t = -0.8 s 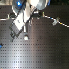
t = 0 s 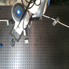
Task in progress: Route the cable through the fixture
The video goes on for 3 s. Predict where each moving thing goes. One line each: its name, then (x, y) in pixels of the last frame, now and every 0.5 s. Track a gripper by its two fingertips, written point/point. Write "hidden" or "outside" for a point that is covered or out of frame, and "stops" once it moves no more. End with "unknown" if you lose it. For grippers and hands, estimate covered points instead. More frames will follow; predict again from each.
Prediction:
white cable with colored bands: (33, 18) (33, 18) (32, 17) (32, 17) stops
robot's right gripper: (26, 23)/(27, 22) (24, 22)/(24, 22) (22, 20)/(22, 19) (21, 19)/(22, 18) (21, 19)/(21, 18) (20, 18)/(20, 17) (19, 17)/(20, 17)

